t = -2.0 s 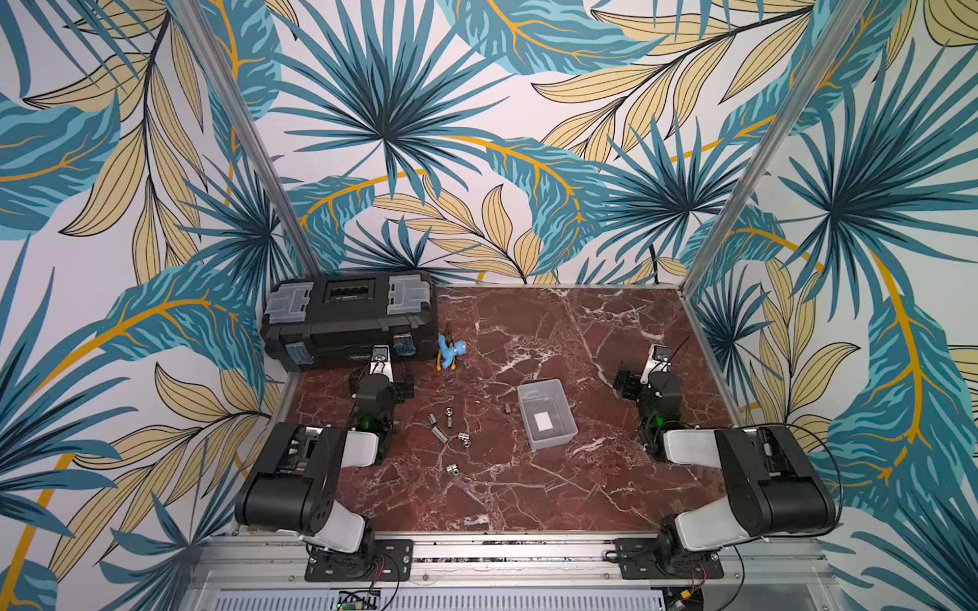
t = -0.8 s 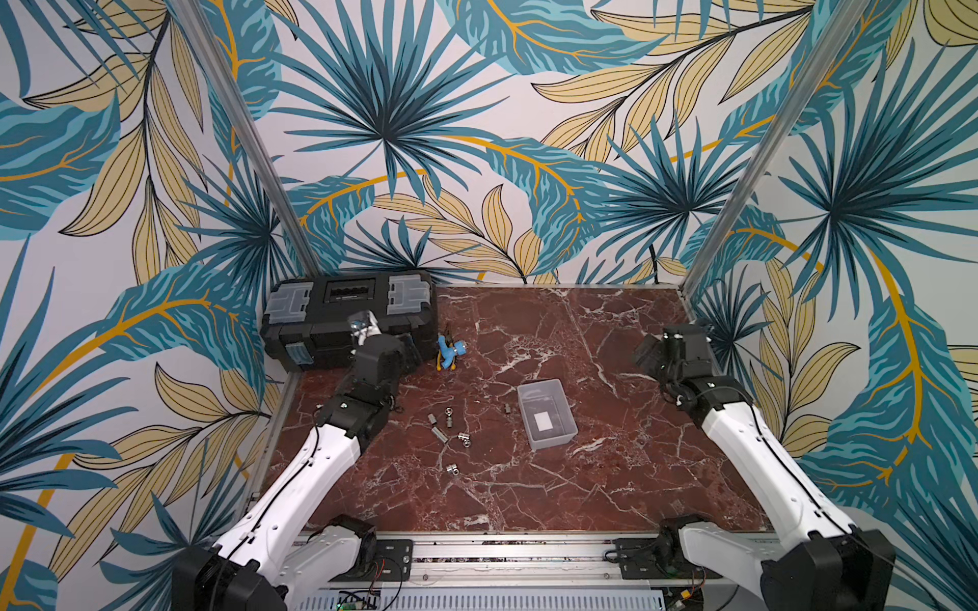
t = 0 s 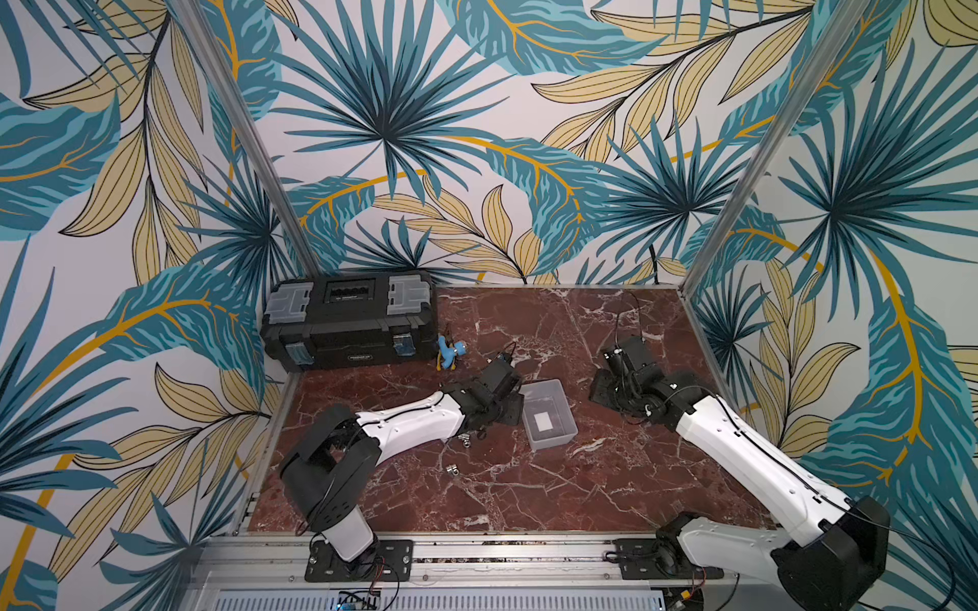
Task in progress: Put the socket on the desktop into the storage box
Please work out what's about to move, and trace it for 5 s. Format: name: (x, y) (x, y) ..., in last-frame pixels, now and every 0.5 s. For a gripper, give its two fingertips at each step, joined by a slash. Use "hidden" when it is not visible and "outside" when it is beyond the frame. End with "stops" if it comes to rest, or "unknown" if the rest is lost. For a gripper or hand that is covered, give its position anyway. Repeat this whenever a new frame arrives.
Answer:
left gripper: (506, 402)/(520, 414) (503, 402)/(518, 412) (503, 404)/(512, 412) (505, 404)/(511, 410) (505, 401)/(511, 407) (512, 395)/(516, 401) (525, 388)/(527, 393) (532, 392)/(533, 396) (533, 386)/(535, 391) (546, 391)/(547, 396) (553, 397)/(555, 402)
right gripper: (590, 400)/(597, 383) (585, 400)/(593, 383) (579, 402)/(587, 386) (577, 404)/(584, 387) (575, 404)/(582, 388) (571, 402)/(575, 388) (561, 396)/(562, 386) (555, 389)/(556, 380) (563, 392)/(565, 381) (570, 394)/(573, 383) (572, 397)/(575, 386)

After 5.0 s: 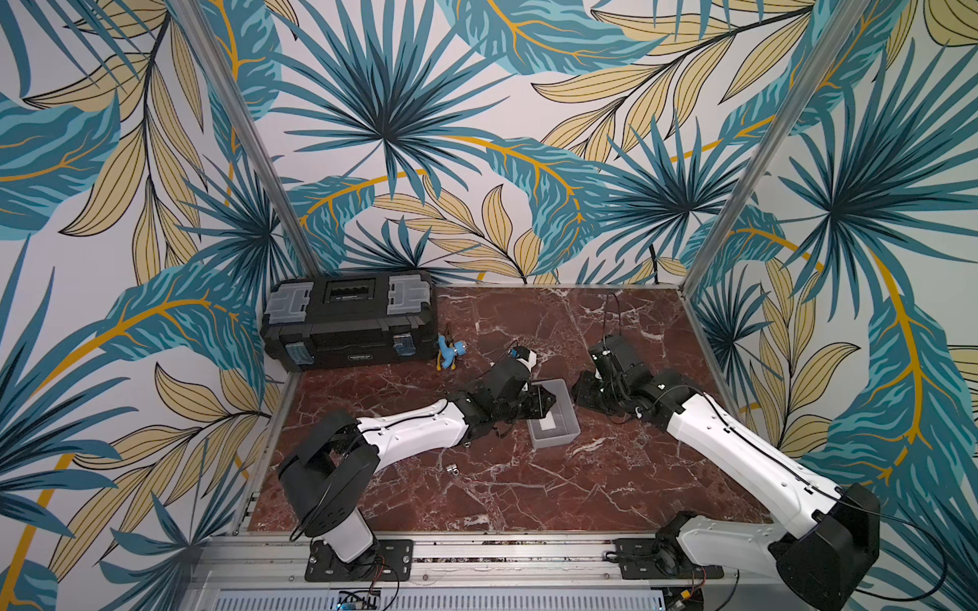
left gripper: (553, 397)/(555, 402) (553, 402)/(555, 406) (553, 403)/(556, 409) (559, 402)/(561, 411) (498, 396)/(503, 407) (432, 400)/(445, 411) (417, 408)/(429, 417) stops
right gripper: (572, 397)/(575, 386) (572, 397)/(575, 386) (572, 397)/(575, 386) (570, 399)/(573, 388) (534, 416)/(536, 402) (483, 438)/(481, 422) (462, 446)/(461, 431) stops

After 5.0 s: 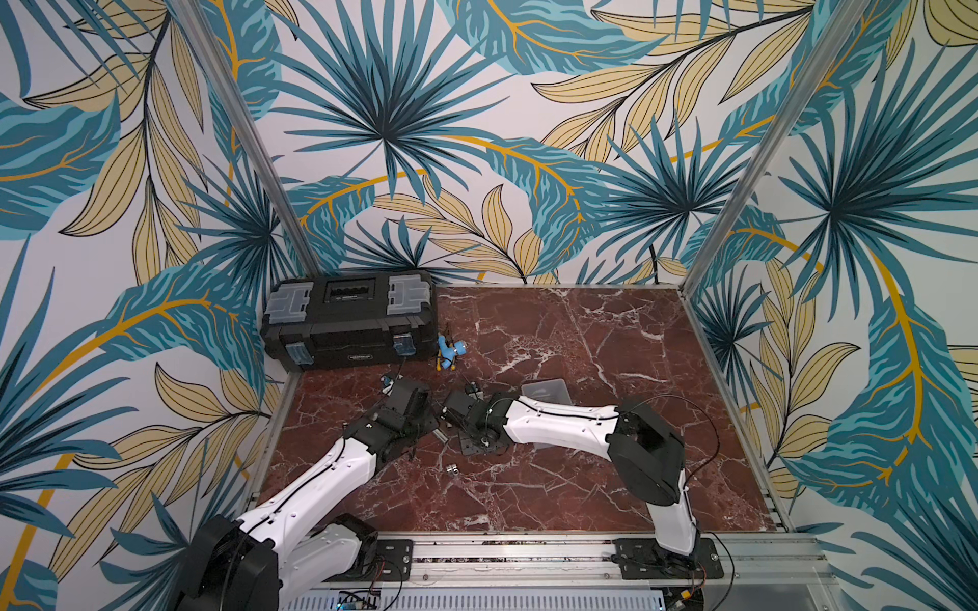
left gripper: (422, 411)/(434, 420) (468, 402)/(471, 411) (516, 402)/(518, 408) (529, 403)/(529, 409) (526, 411)/(527, 417) (524, 414)/(524, 420) (524, 413)/(524, 419) stops
right gripper: (465, 443)/(465, 437) (503, 414)/(503, 408) (546, 396)/(546, 391) (552, 399)/(552, 394) (542, 412)/(542, 408) (533, 416)/(533, 412) (534, 409)/(534, 404) (535, 395)/(536, 390) (535, 391)/(537, 387) (539, 393)/(541, 389) (546, 396)/(547, 392)

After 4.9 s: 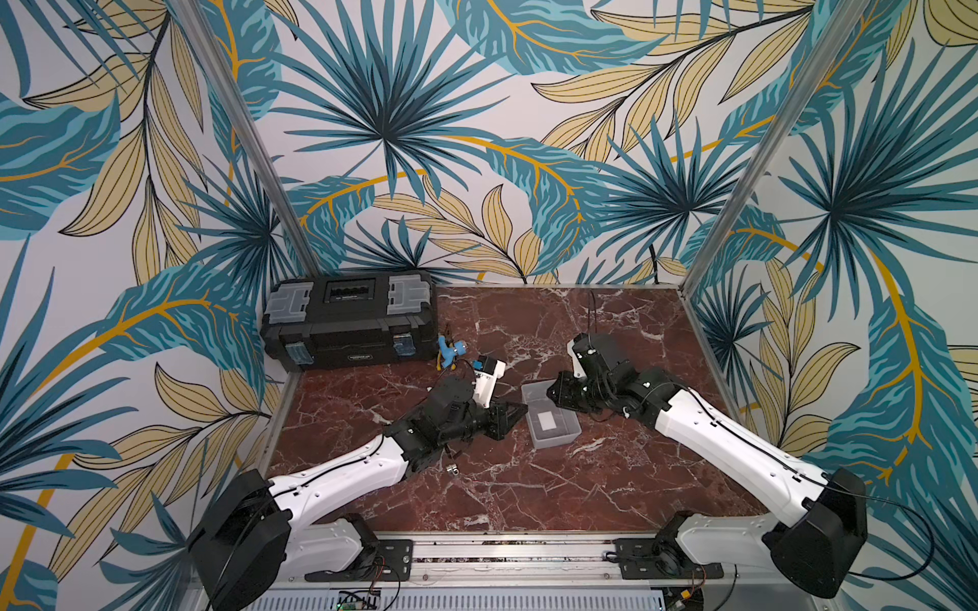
left gripper: (527, 406)/(527, 411) (526, 409)/(527, 414) (527, 411)/(529, 415) (524, 414)/(525, 419) (523, 415)/(524, 420) (523, 415)/(524, 420) (523, 415)/(524, 420) (521, 416)/(523, 421) (504, 420)/(506, 427) (465, 445)/(471, 455) (450, 460)/(458, 471)

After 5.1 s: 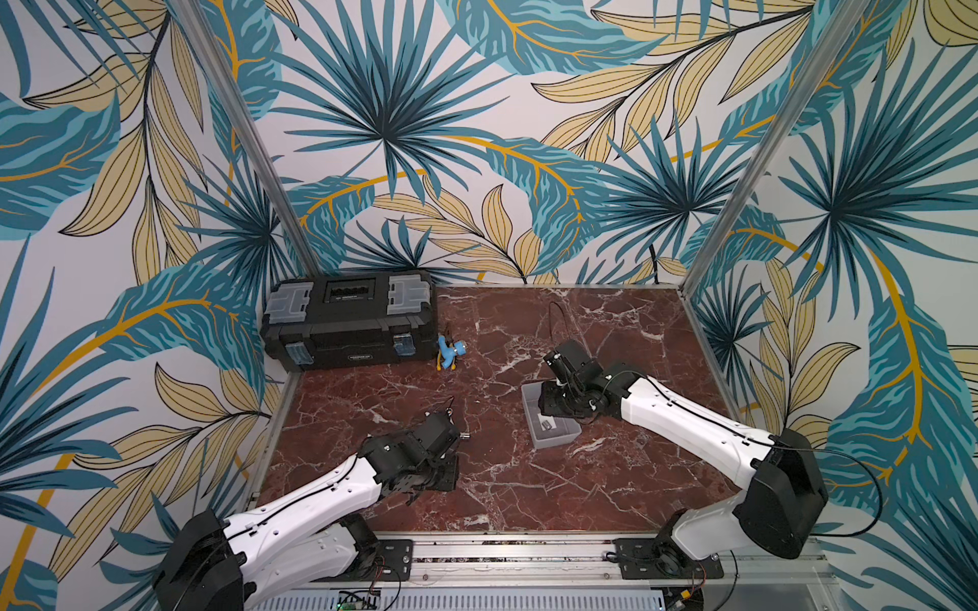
left gripper: (448, 463)/(457, 474) (451, 461)/(463, 474) (449, 461)/(462, 472) (448, 461)/(460, 472) (449, 463)/(458, 472) (451, 464)/(457, 471) (461, 446)/(467, 452) (496, 410)/(500, 416) (523, 395)/(525, 400) (527, 401)/(528, 405) (524, 419)/(525, 423)
right gripper: (541, 412)/(541, 400) (539, 412)/(539, 400) (539, 412)/(539, 400) (539, 412)/(539, 400) (539, 412)/(539, 400) (539, 412)/(539, 400) (539, 412)/(539, 400) (541, 406)/(541, 394) (549, 404)/(550, 392) (569, 395)/(570, 382) (572, 401)/(573, 389)

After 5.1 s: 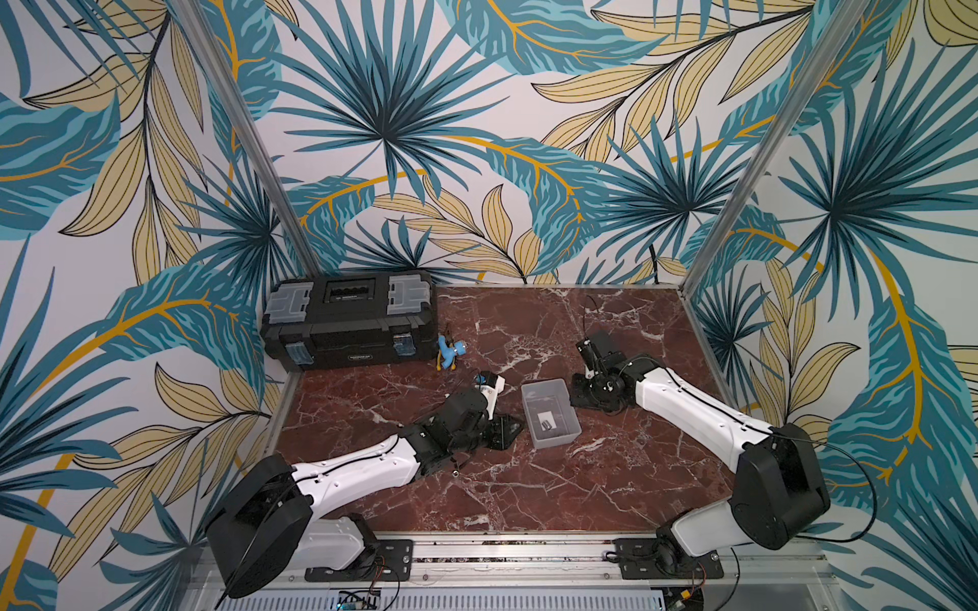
left gripper: (523, 423)/(524, 428) (519, 421)/(520, 425) (523, 419)/(524, 423) (528, 417)/(530, 422) (543, 405)/(544, 409) (538, 399)/(539, 406) (539, 399)/(537, 409) (536, 384)/(534, 398) (478, 390)/(483, 404) (411, 417)/(422, 429) (408, 423)/(419, 435)
right gripper: (572, 403)/(573, 391) (559, 412)/(559, 400) (557, 410)/(557, 398) (558, 405)/(558, 393) (559, 410)/(559, 397) (554, 411)/(554, 399) (548, 412)/(548, 400) (539, 415)/(538, 403) (494, 437)/(491, 424) (443, 463)/(437, 448) (436, 466)/(431, 451)

